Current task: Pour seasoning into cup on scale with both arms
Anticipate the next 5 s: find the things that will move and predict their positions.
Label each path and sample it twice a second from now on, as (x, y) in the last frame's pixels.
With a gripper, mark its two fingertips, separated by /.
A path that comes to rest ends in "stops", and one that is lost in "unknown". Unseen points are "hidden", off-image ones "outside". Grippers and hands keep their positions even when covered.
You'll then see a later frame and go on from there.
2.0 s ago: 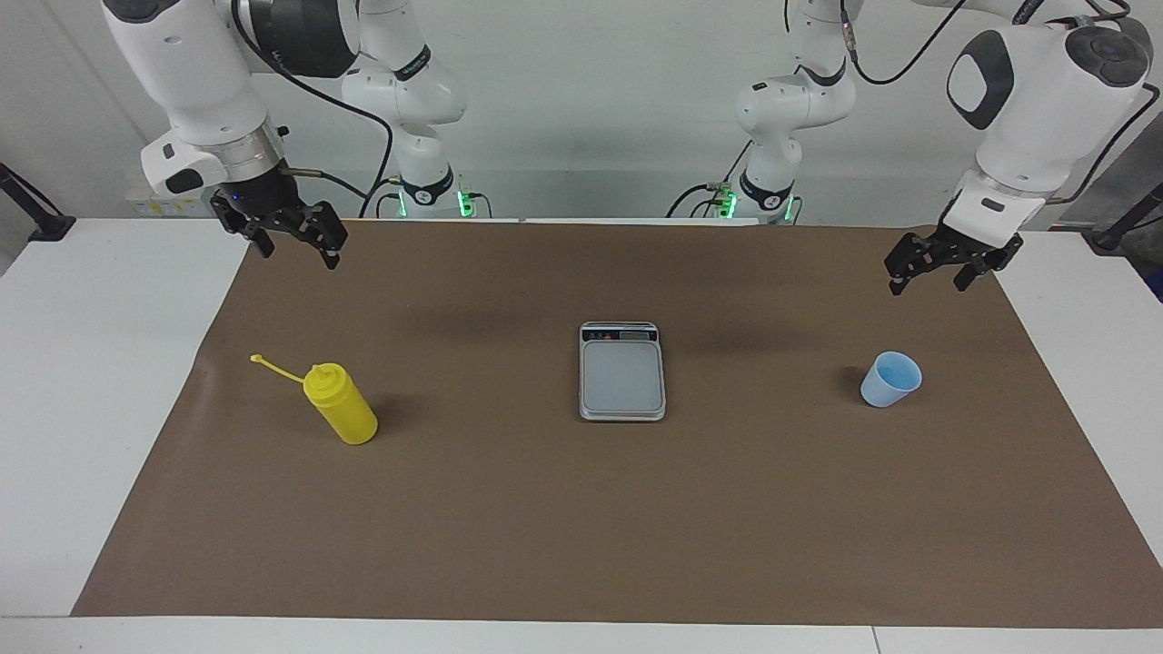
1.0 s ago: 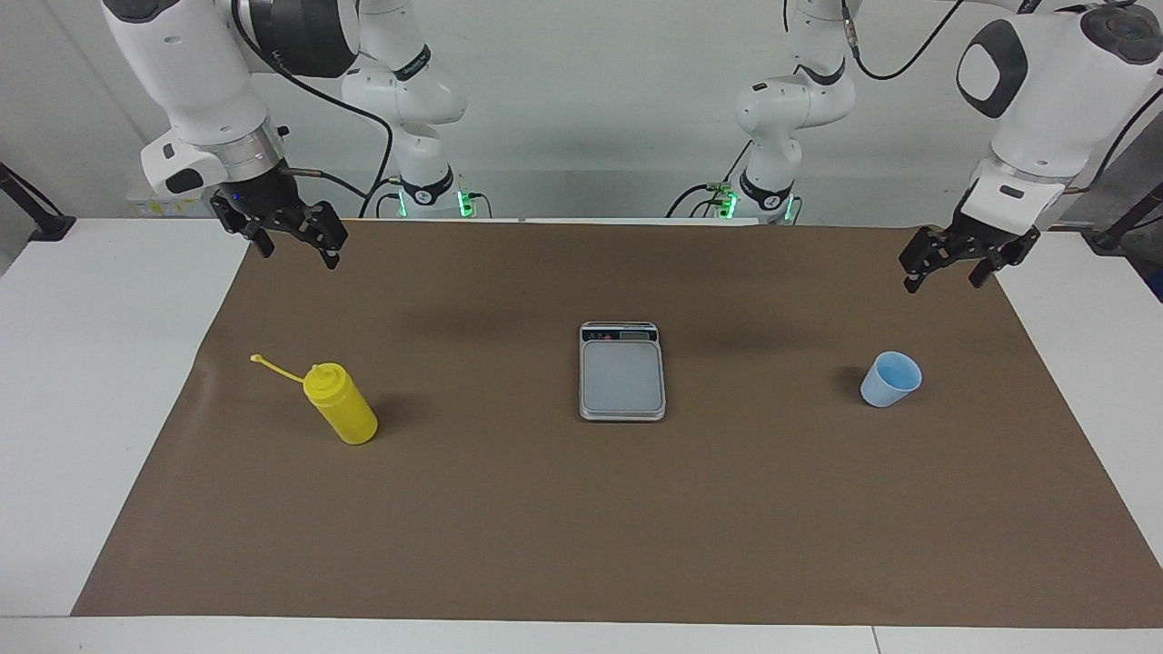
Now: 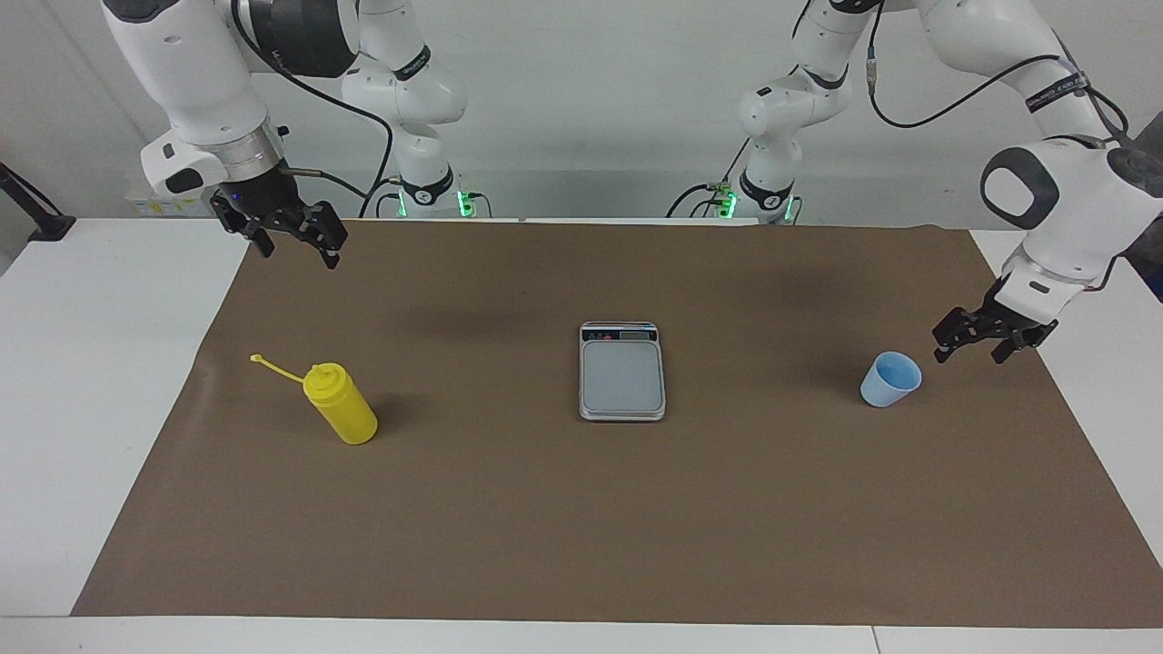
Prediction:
blue cup: (890, 378) (890, 378) (890, 378) (890, 378) (890, 378) (892, 381) (891, 389) (839, 405) (746, 400) (671, 375) (631, 355)
robot's left gripper: (945, 357)/(999, 357) (919, 363)/(971, 366) (909, 369)/(960, 372) (906, 376)/(954, 379) (899, 383)/(933, 387) (914, 387)/(916, 387) (913, 395)/(916, 395) (859, 410)/(861, 410) (766, 402)/(768, 402) (684, 371)/(686, 371) (644, 354)/(646, 353)

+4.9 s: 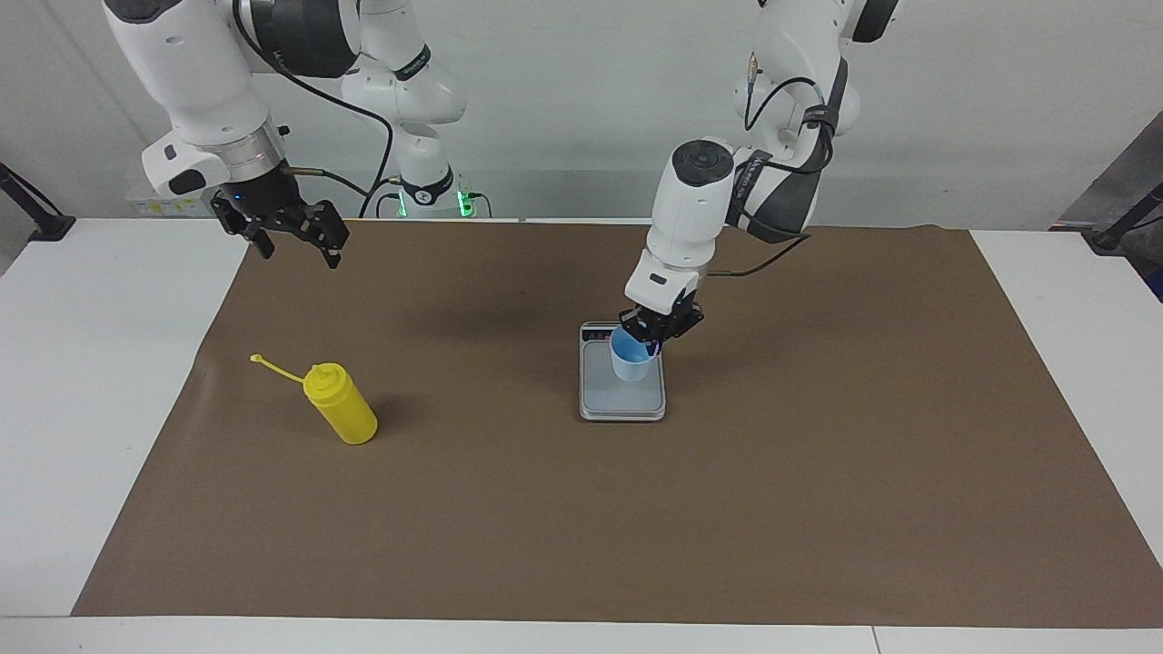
blue cup: (632, 352) (627, 363) (624, 372) stops
robot's left gripper: (651, 353)/(654, 353) (636, 359)/(638, 359) (642, 374)/(644, 374) (644, 379)/(646, 379) (646, 380)/(648, 380) (641, 386)/(663, 381) (639, 384)/(666, 378) (659, 374)/(686, 367) (744, 357)/(774, 350) (832, 350)/(865, 346) (903, 332)/(940, 331)
robot's right gripper: (271, 254)/(332, 263) (272, 257)/(336, 263) (284, 258)/(348, 262) (285, 257)/(349, 262) (286, 257)/(349, 261) (286, 257)/(349, 261) (286, 257)/(349, 261) (286, 257)/(350, 261) (287, 257)/(350, 261) (282, 265)/(346, 266) (264, 295)/(326, 280)

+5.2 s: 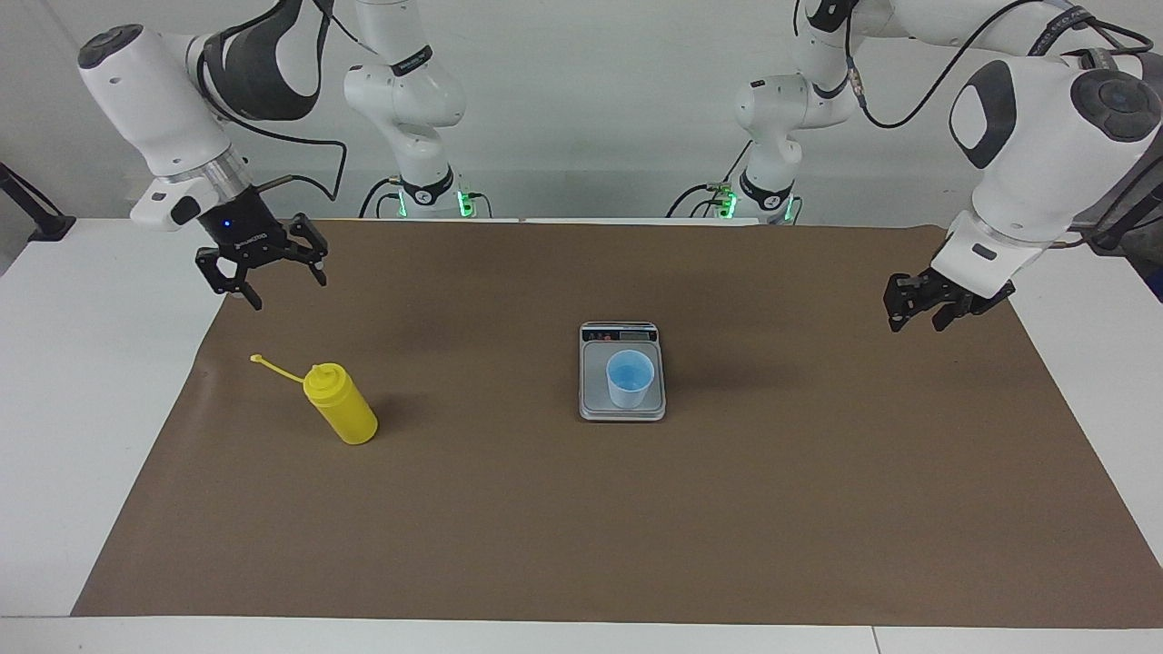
yellow squeeze bottle: (340, 401) (340, 401) (340, 401) (340, 401) (340, 401) (340, 401) (340, 401) (339, 404) (347, 403) (379, 395) (431, 390)
robot's left gripper: (899, 325)/(939, 324) (886, 302)/(926, 300) (879, 294)/(927, 291) (875, 293)/(936, 290) (870, 290)/(929, 288) (871, 286)/(931, 285) (875, 275)/(935, 274) (875, 273)/(935, 271) (876, 272)/(937, 271) (901, 274)/(962, 268) (900, 273)/(961, 268)
robot's right gripper: (261, 305)/(321, 283) (264, 332)/(317, 300) (273, 369)/(318, 332) (283, 393)/(326, 355) (297, 411)/(341, 372) (319, 422)/(360, 381) (328, 425)/(369, 384) (336, 426)/(363, 398) (342, 427)/(365, 403) (382, 418)/(407, 395) (429, 417)/(451, 394)

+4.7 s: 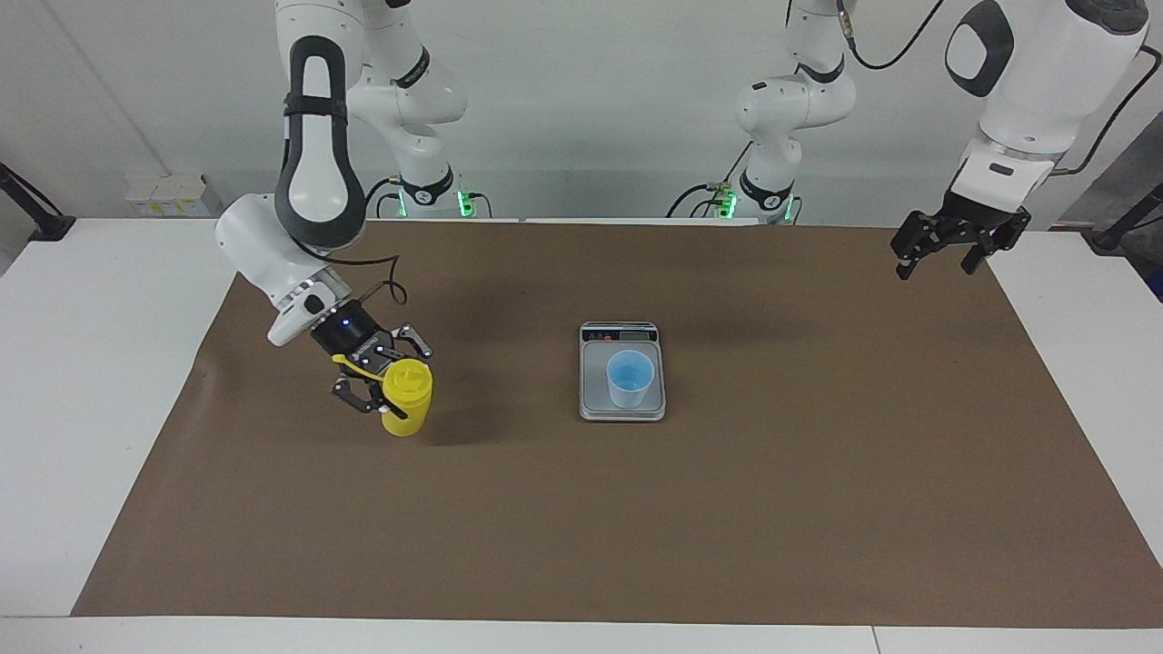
yellow squeeze bottle: (405, 394) (453, 387) (485, 375) (511, 364) (525, 362) (541, 365) stops
robot's right gripper: (408, 418)/(431, 395) (457, 411)/(476, 389) (497, 394)/(511, 374) (519, 382)/(526, 366) (533, 381)/(537, 366) (550, 384)/(551, 370) stops

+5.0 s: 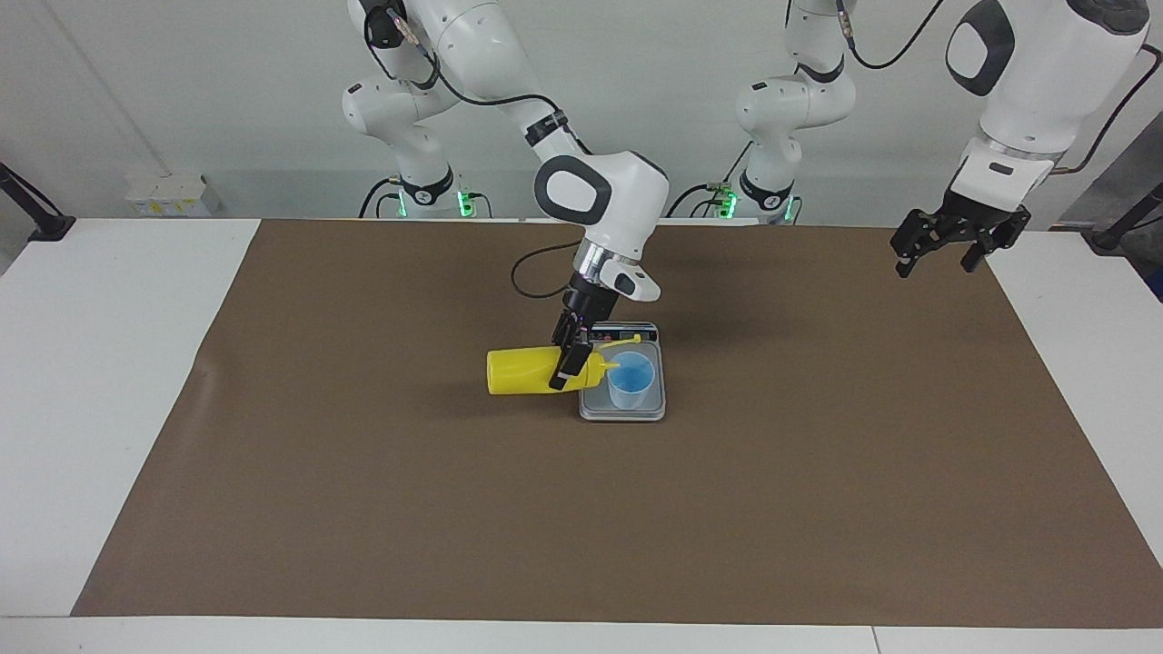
yellow squeeze bottle: (547, 369) (542, 365) (514, 365) (477, 375) (433, 387) (403, 394) (388, 392) (376, 385) (367, 387) (357, 392) (356, 392)
robot's right gripper: (555, 390)/(552, 378) (553, 386)/(557, 373) (523, 384)/(531, 370) (484, 398)/(496, 380) (439, 409)/(455, 389) (404, 414)/(421, 394) (399, 414)/(417, 395) (381, 401)/(399, 382) (361, 404)/(397, 371) (329, 402)/(370, 368) (314, 394)/(351, 358)

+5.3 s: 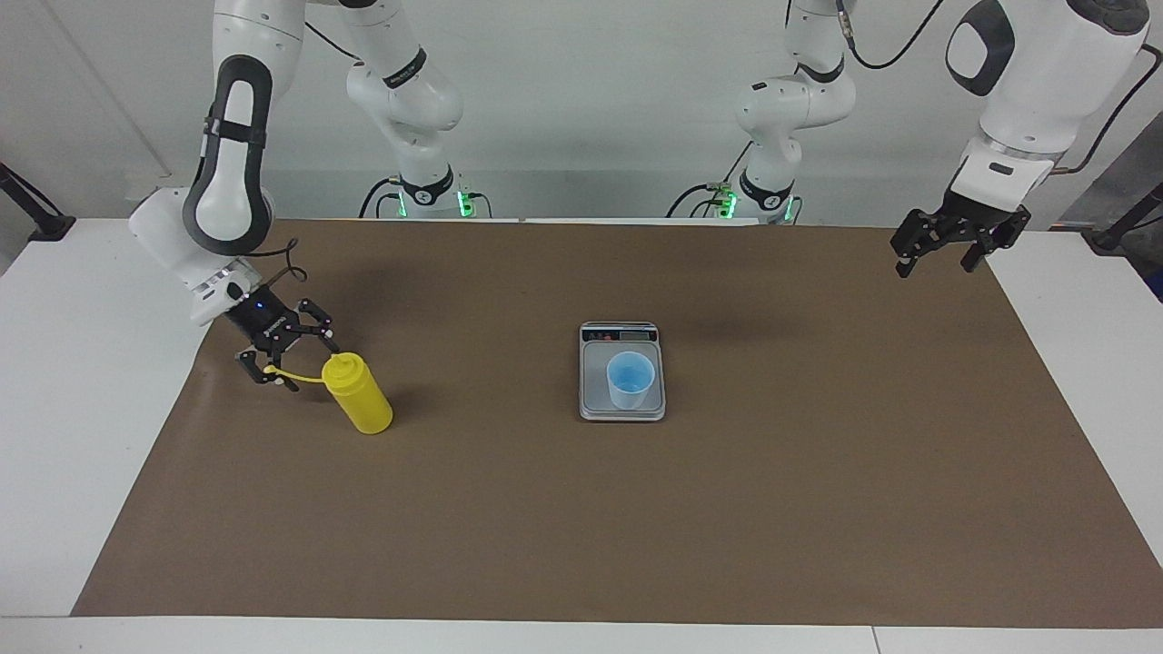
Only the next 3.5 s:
robot's right gripper: (299, 389)/(336, 353) (266, 370)/(310, 334) (256, 334)/(311, 308) (275, 306)/(334, 298) (288, 275)/(351, 279) (272, 253)/(335, 262) (278, 243)/(339, 254) (281, 244)/(342, 255)

